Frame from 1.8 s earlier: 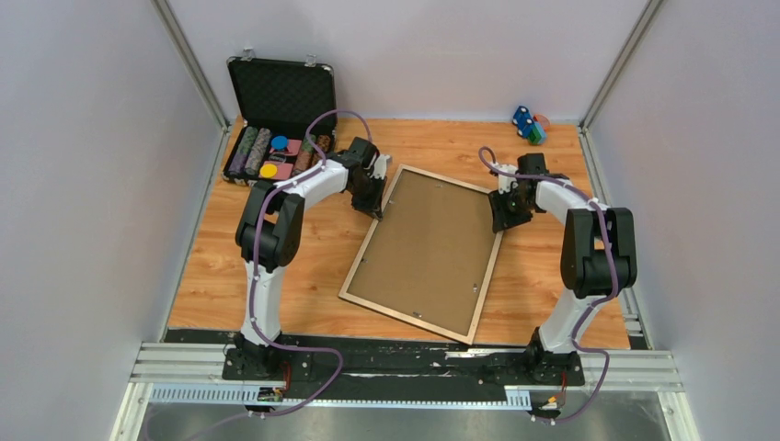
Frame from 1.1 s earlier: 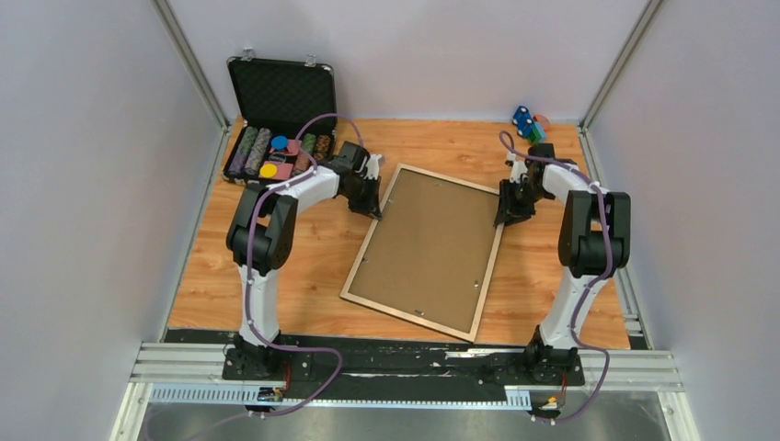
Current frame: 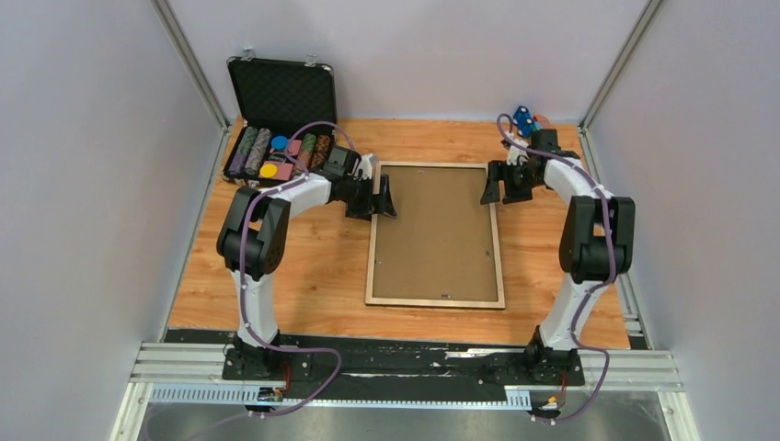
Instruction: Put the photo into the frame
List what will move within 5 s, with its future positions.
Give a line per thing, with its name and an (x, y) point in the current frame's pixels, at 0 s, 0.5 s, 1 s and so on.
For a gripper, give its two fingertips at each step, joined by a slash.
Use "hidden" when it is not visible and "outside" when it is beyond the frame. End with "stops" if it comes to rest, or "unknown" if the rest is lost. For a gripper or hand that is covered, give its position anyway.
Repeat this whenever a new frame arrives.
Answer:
robot's right gripper: (483, 202)/(502, 202) (481, 251)/(500, 247) (483, 254)/(500, 249) (485, 259)/(499, 255) (486, 258)/(498, 256) (487, 256)/(499, 255) (490, 254)/(500, 254) (495, 251)/(503, 252) stops

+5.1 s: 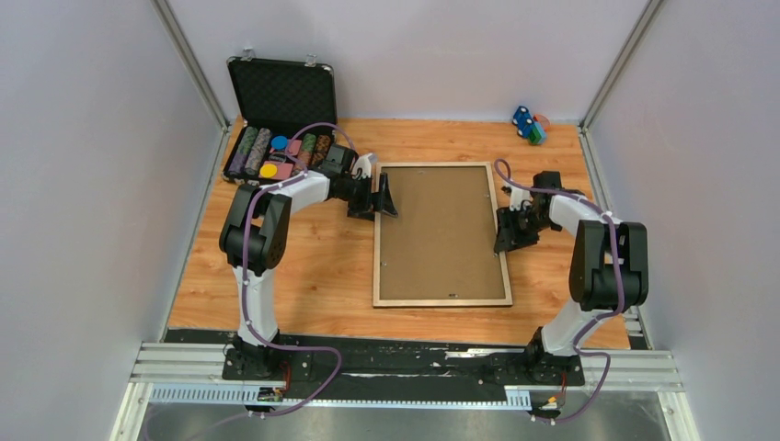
picture frame with beach photo: (438, 231) (438, 231) (439, 230) (437, 235) (431, 245) (428, 251) stops
robot's left gripper: (375, 220)/(397, 216) (375, 220)/(397, 216) (374, 219)/(395, 215) (350, 212)/(374, 213) (337, 211)/(362, 219) (342, 212)/(366, 222) (343, 212)/(363, 221) (349, 215)/(362, 220) stops
robot's right gripper: (495, 250)/(507, 249) (496, 232)/(510, 234) (495, 226)/(498, 226) (498, 210)/(500, 209) (469, 204)/(470, 203) (459, 208)/(460, 207) stops

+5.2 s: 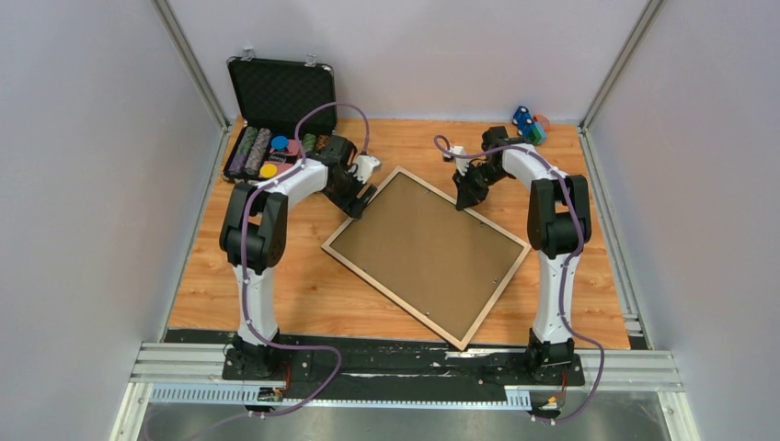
robot's left gripper: (343, 204)/(361, 218) (343, 204)/(362, 211) (351, 204)/(365, 207) (355, 205)/(361, 206) (358, 206)/(358, 206) (358, 206)/(358, 206) (354, 212)/(354, 212) (352, 219)/(352, 219) stops
robot's right gripper: (459, 209)/(460, 207) (458, 208)/(459, 207) (447, 205)/(448, 203) (440, 204)/(447, 195) (473, 199)/(491, 192) (502, 245)/(520, 245) (502, 246)/(511, 248) (499, 208)/(507, 210) (494, 216)/(513, 219) (498, 237)/(515, 239) (499, 238)/(513, 238)

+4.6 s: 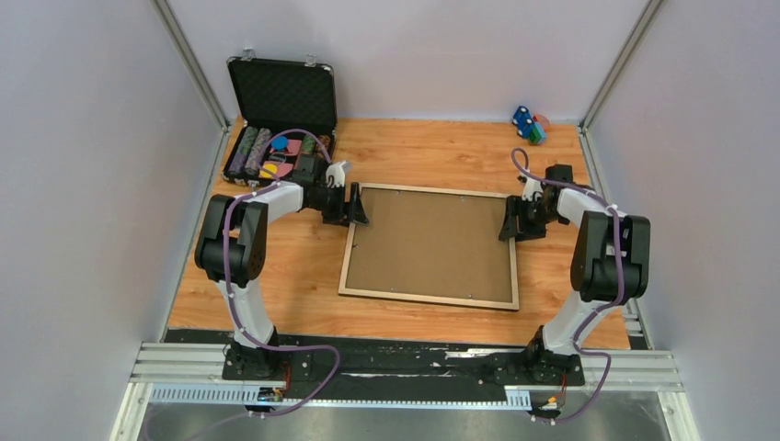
picture frame with beach photo: (431, 244) (431, 244) (431, 244) (431, 244) (431, 244) (431, 244) (431, 244) (431, 244) (430, 244) (430, 233) (430, 219)
robot's left gripper: (351, 225)/(369, 224) (350, 225)/(369, 224) (350, 226)/(369, 225) (350, 225)/(369, 224) (334, 224)/(359, 227) (320, 206)/(346, 217) (319, 210)/(345, 221) (318, 210)/(344, 221) (318, 210)/(343, 223) (329, 201)/(349, 227) (357, 219)/(367, 255)
robot's right gripper: (499, 238)/(514, 239) (500, 238)/(513, 238) (505, 237)/(511, 237) (501, 236)/(516, 235) (496, 226)/(512, 219) (454, 298)/(460, 281) (453, 315)/(455, 299) (453, 307)/(454, 301) (451, 306)/(452, 302) (443, 292)/(444, 288) (440, 267)/(441, 263)

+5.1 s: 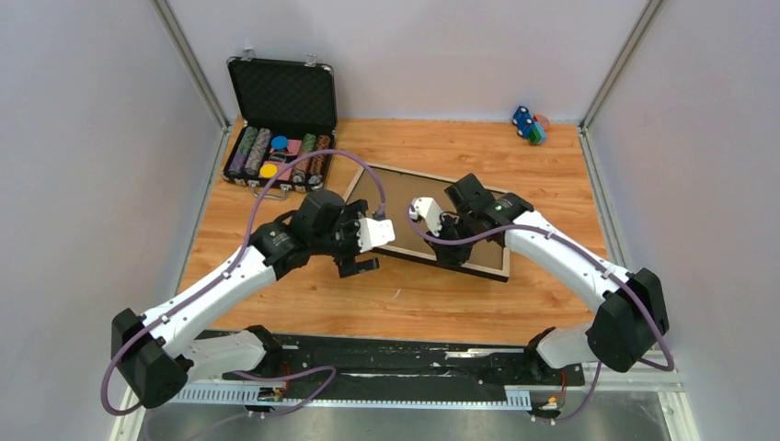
picture frame with beach photo: (430, 217) (428, 213) (428, 210) (428, 207) (428, 203) (428, 198) (428, 196) (428, 196) (428, 196) (428, 194) (437, 182)
robot's left gripper: (363, 226)/(370, 262) (371, 227)/(373, 263) (372, 222)/(374, 238) (374, 220)/(374, 229) (376, 210)/(376, 219) (377, 206)/(378, 216) (373, 205)/(374, 215) (374, 205)/(374, 215) (374, 207)/(375, 217) (375, 181)/(377, 219) (338, 132)/(363, 168)
robot's right gripper: (439, 263)/(441, 259) (439, 253)/(441, 250) (441, 250)/(442, 247) (440, 239)/(449, 222) (452, 232)/(467, 203) (457, 245)/(469, 213) (457, 232)/(468, 201) (462, 228)/(474, 197) (457, 218)/(462, 203) (463, 215)/(465, 206) (459, 194)/(463, 186)

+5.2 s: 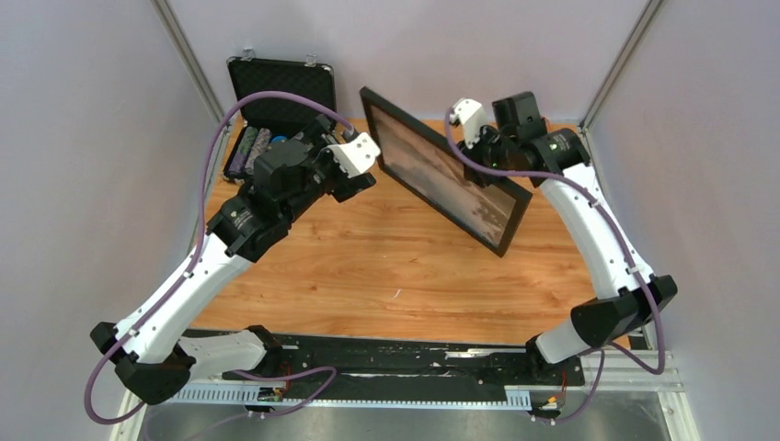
picture frame with beach photo: (445, 172) (473, 169) (476, 185) (465, 208) (468, 209) (469, 210) (469, 210) (467, 210) (448, 211) (430, 212) (429, 212)
robot's left gripper: (329, 129)/(358, 164) (335, 151)/(361, 184) (344, 162)/(368, 194) (360, 197)/(379, 226) (375, 222)/(388, 252) (395, 248)/(402, 280) (404, 243)/(412, 274) (398, 237)/(406, 268) (366, 227)/(374, 258) (318, 204)/(336, 233) (319, 221)/(335, 251)
robot's right gripper: (468, 175)/(473, 170) (530, 148)/(536, 149) (529, 176)/(533, 179) (499, 229)/(505, 237) (495, 233)/(507, 246) (500, 231)/(521, 245) (502, 236)/(526, 248) (503, 245)/(528, 254) (471, 272)/(497, 269) (434, 273)/(452, 266) (467, 184)/(492, 176)

